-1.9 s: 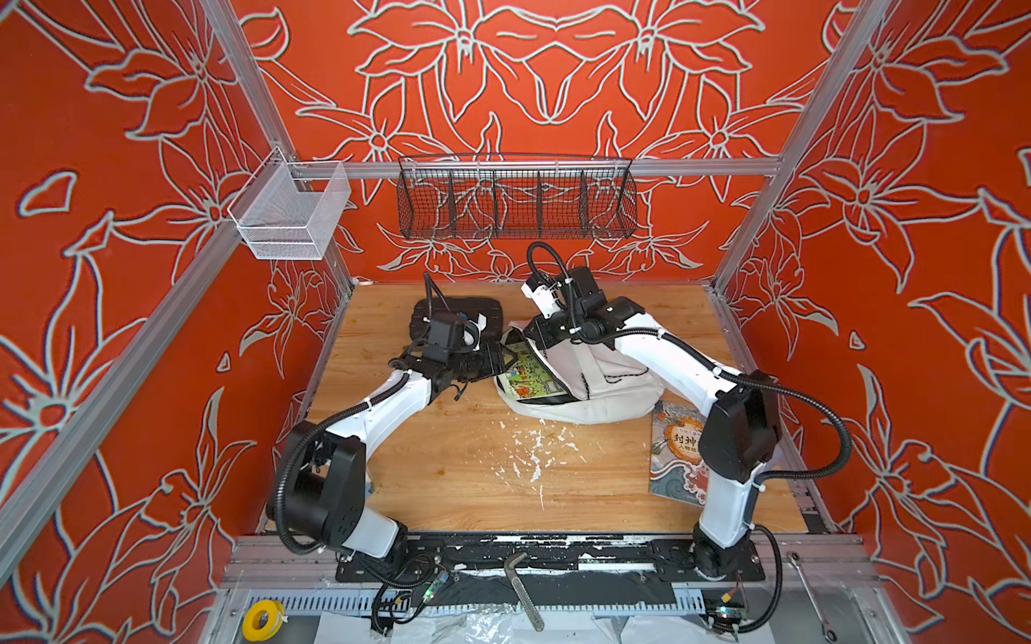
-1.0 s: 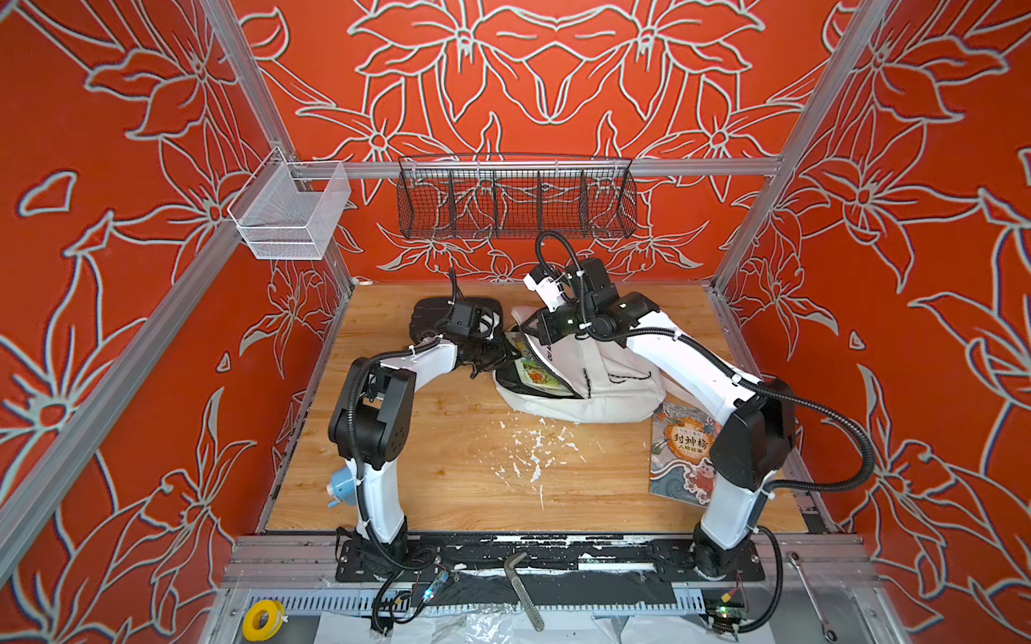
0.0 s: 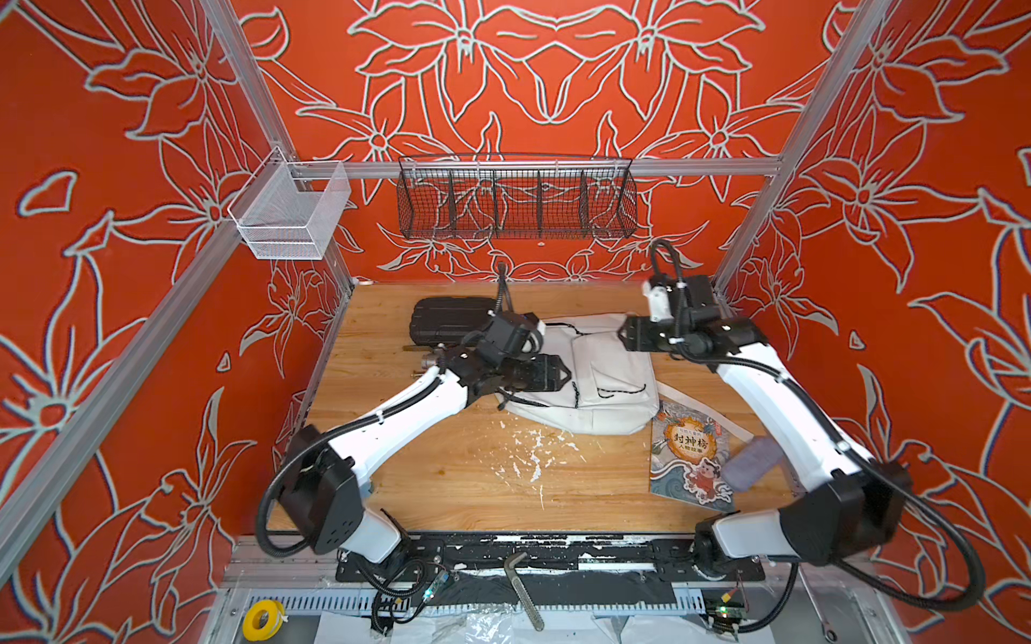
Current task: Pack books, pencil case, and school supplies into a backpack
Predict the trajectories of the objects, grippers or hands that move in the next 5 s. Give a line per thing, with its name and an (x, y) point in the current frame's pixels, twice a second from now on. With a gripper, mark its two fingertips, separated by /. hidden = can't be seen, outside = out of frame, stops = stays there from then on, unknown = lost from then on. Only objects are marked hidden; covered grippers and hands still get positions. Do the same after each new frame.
picture book with orange circle: (688, 452) (688, 452) (688, 454) (689, 456) (690, 457) (695, 457) (683, 437) (617, 389) (571, 394) (557, 386) (546, 356)
left gripper: (572, 372)/(565, 385) (663, 413)/(653, 424) (682, 420)/(666, 431) (684, 418)/(661, 431) (684, 417)/(658, 431) (675, 421)/(666, 430) (674, 402)/(669, 411) (616, 358)/(609, 366) (577, 363)/(570, 371) (556, 365)/(548, 374) (493, 353)/(480, 377)
right gripper: (617, 328)/(623, 345) (671, 383)/(692, 402) (681, 398)/(703, 418) (681, 403)/(699, 423) (679, 407)/(695, 426) (680, 399)/(694, 416) (694, 361)/(709, 382) (658, 338)/(676, 371) (610, 346)/(608, 373) (598, 354)/(588, 369) (582, 332)/(586, 340)

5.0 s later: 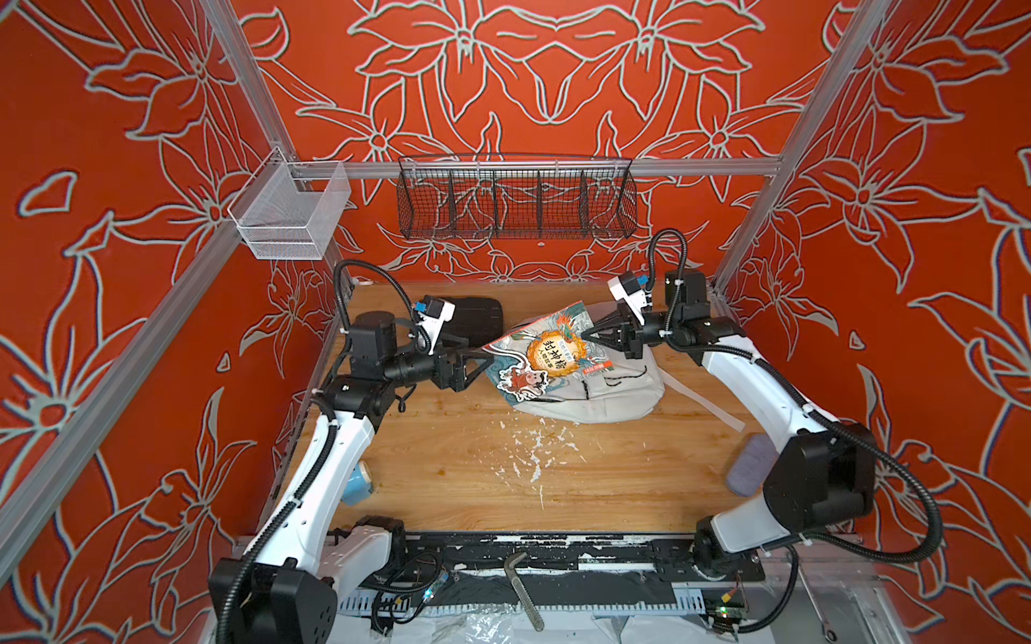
white backpack: (575, 364) (575, 364) (575, 364) (575, 364) (575, 364) (578, 365) (582, 372) (582, 381) (576, 396) (575, 406) (574, 408)
picture book with orange circle: (546, 356) (532, 338) (468, 316) (432, 318) (430, 328) (444, 333) (476, 354) (509, 368) (528, 388) (538, 403) (536, 401)
left gripper: (493, 353)/(480, 377) (493, 351)/(483, 369) (443, 329)/(437, 343) (418, 325)/(413, 338) (415, 332)/(410, 343) (427, 339)/(422, 350) (453, 357)/(448, 366) (485, 364)/(478, 372) (509, 374)/(501, 382) (511, 376)/(504, 385) (497, 379)/(491, 389)
right gripper: (582, 332)/(586, 340) (567, 312)/(574, 320) (541, 330)/(548, 341) (507, 379)/(520, 392) (506, 380)/(517, 393) (513, 374)/(522, 384) (540, 347)/(547, 355) (535, 352)/(542, 360) (528, 364)/(534, 371) (519, 375)/(525, 382) (522, 374)/(528, 381)

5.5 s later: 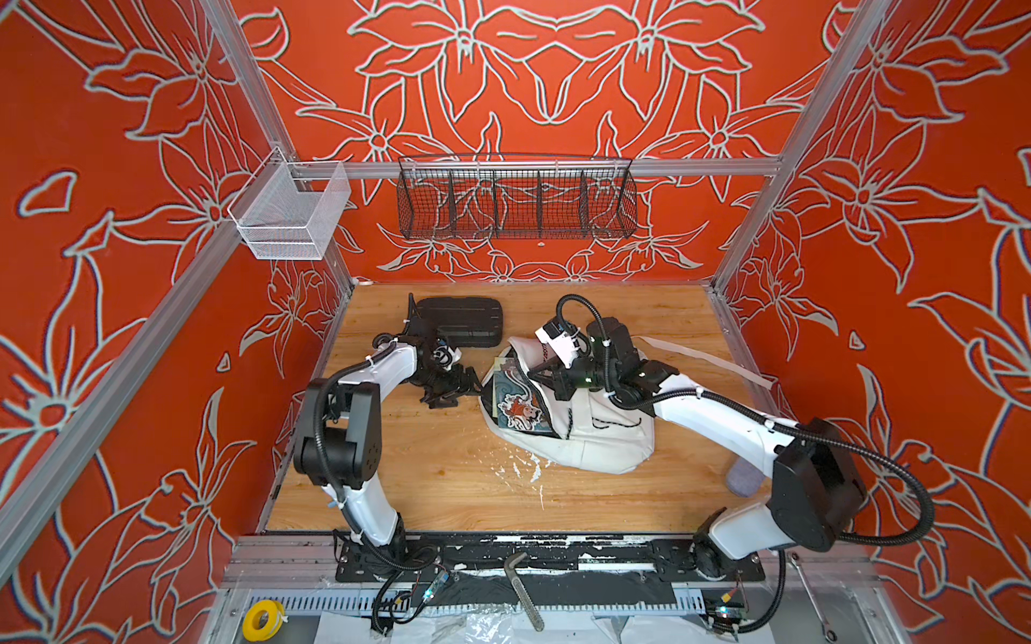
white backpack: (574, 409) (576, 408) (548, 340) (563, 316) (593, 341) (596, 379) (587, 400) (578, 409) stops
green book: hidden hidden (540, 287) (563, 299) (569, 319) hidden hidden hidden hidden hidden hidden
picture book with orange circle: (533, 398) (536, 397) (546, 331) (576, 301) (577, 319) hidden hidden hidden hidden hidden hidden
left gripper: (483, 383)/(477, 394) (491, 383)/(486, 392) (507, 311)/(504, 320) (521, 270)/(520, 280) (527, 294)/(525, 304) (526, 332)/(522, 342) (508, 366)/(503, 376) (493, 377)/(488, 388) (553, 340)/(541, 353) (598, 356)/(588, 365) (598, 351)/(590, 361)
right gripper: (528, 372)/(533, 378) (532, 366)/(537, 373) (564, 314)/(569, 321) (601, 272)/(605, 281) (609, 284)/(612, 293) (559, 347)/(566, 356) (566, 351)/(573, 359) (594, 341)/(601, 349) (601, 332)/(607, 341) (611, 341)/(620, 349) (614, 343)/(623, 351)

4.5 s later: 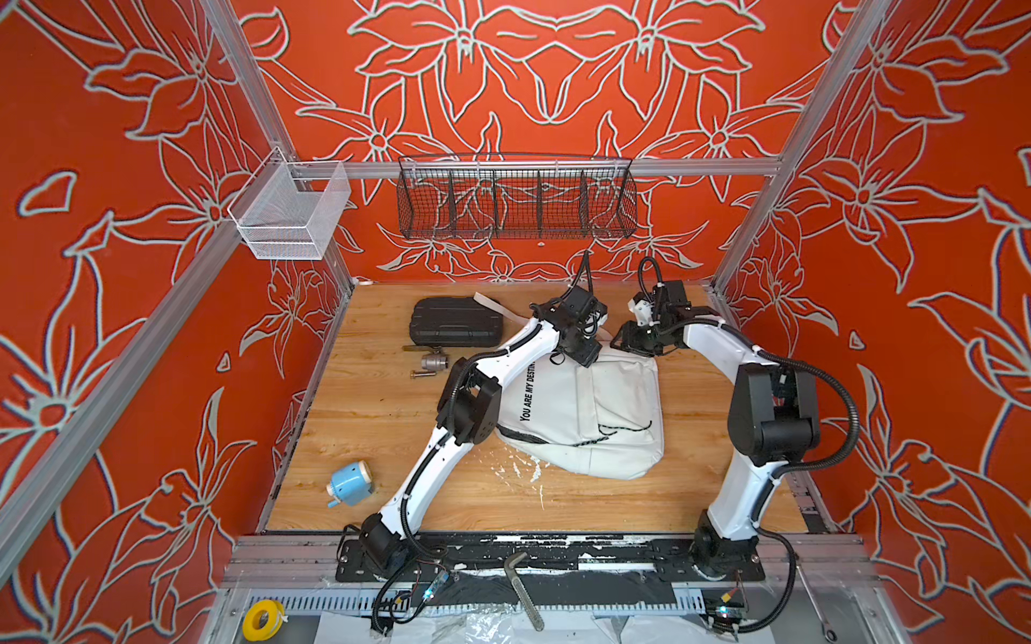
white backpack: (577, 409) (577, 409) (577, 409) (577, 411) (575, 408) (578, 407) (581, 410) (586, 413) (593, 413) (588, 407) (593, 390)
left gripper: (598, 356)/(588, 365) (598, 351)/(590, 361) (594, 351)/(588, 361) (564, 333)/(557, 340) (552, 333)/(545, 340) (562, 327)/(556, 333) (557, 336)/(550, 342) (537, 347)/(530, 354) (508, 349)/(502, 357) (527, 322)/(522, 331) (571, 292)/(566, 301)
right gripper: (611, 341)/(620, 349) (614, 343)/(623, 351) (611, 356)/(620, 364) (612, 367)/(623, 375) (595, 351)/(605, 360) (574, 346)/(585, 356) (575, 342)/(584, 351) (584, 339)/(592, 347) (600, 339)/(607, 348) (600, 331)/(608, 341) (582, 299)/(592, 310)

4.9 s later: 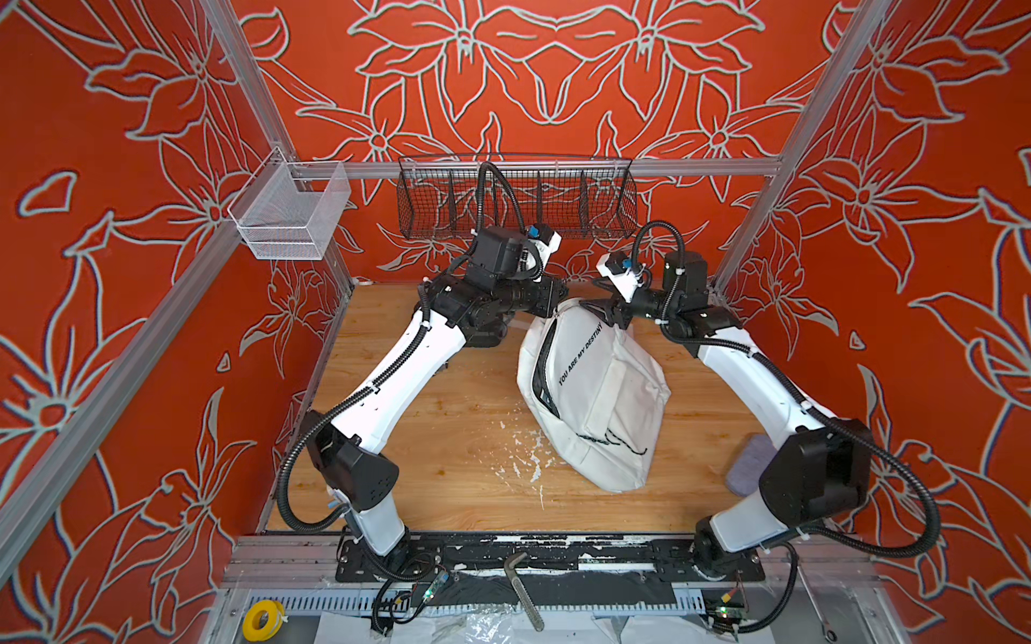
white backpack: (593, 391) (594, 386) (597, 388) (602, 382) (605, 374) (581, 382) (575, 372) (576, 371) (577, 363) (578, 353) (569, 345)
left gripper: (565, 295)/(561, 304) (594, 280)/(586, 290) (606, 280)/(597, 290) (619, 281)/(611, 291) (615, 267)/(608, 277) (613, 253)/(606, 262) (624, 263)/(616, 271) (624, 263)/(617, 272) (599, 253)/(593, 263) (568, 240)/(562, 251) (537, 232)/(532, 243)
right gripper: (582, 301)/(591, 312) (583, 291)/(593, 299) (588, 295)/(597, 302) (593, 290)/(601, 298) (601, 285)/(609, 294) (614, 318)/(610, 334) (613, 318)/(617, 328) (613, 312)/(620, 320) (610, 303)/(616, 311) (605, 293)/(611, 301) (608, 284)/(615, 292)

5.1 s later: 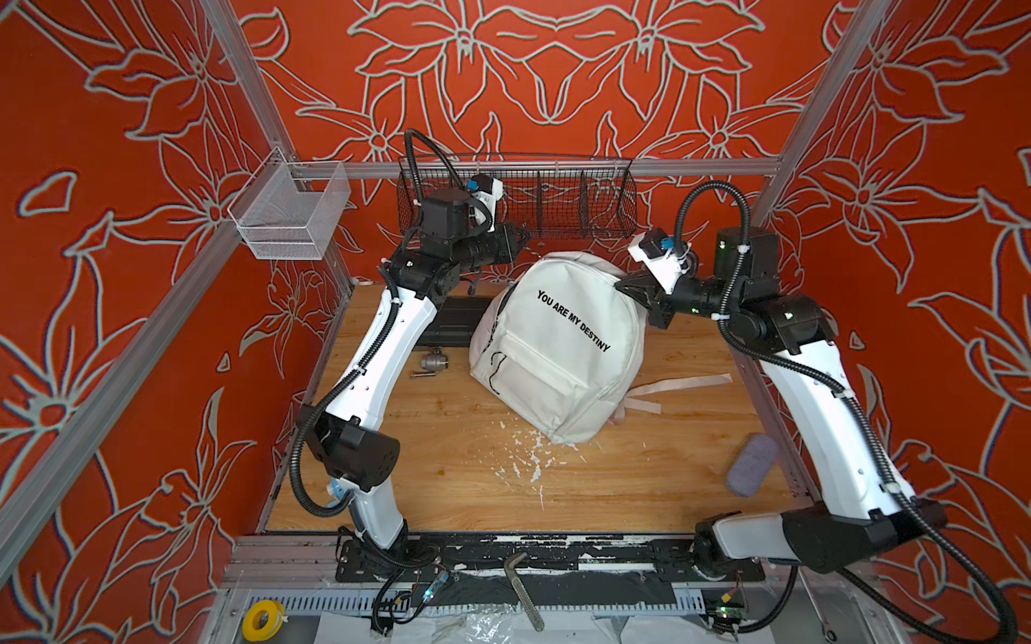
white backpack: (559, 346) (578, 361) (574, 369) (584, 394) (590, 391) (590, 391) (596, 394) (602, 409) (611, 416) stops
left gripper: (532, 233)/(527, 245) (512, 296)/(507, 308) (548, 296)/(540, 308) (565, 284)/(558, 295) (557, 293)/(551, 304) (557, 293)/(551, 306) (533, 293)/(522, 320) (526, 336)/(503, 364) (536, 355)/(522, 373) stops
right gripper: (615, 283)/(622, 291) (631, 275)/(638, 283) (622, 285)/(630, 295) (586, 264)/(579, 302) (569, 296)/(556, 322) (541, 308)/(544, 322) (535, 324)/(541, 332) (529, 356)/(536, 364) (524, 373)/(531, 381) stops

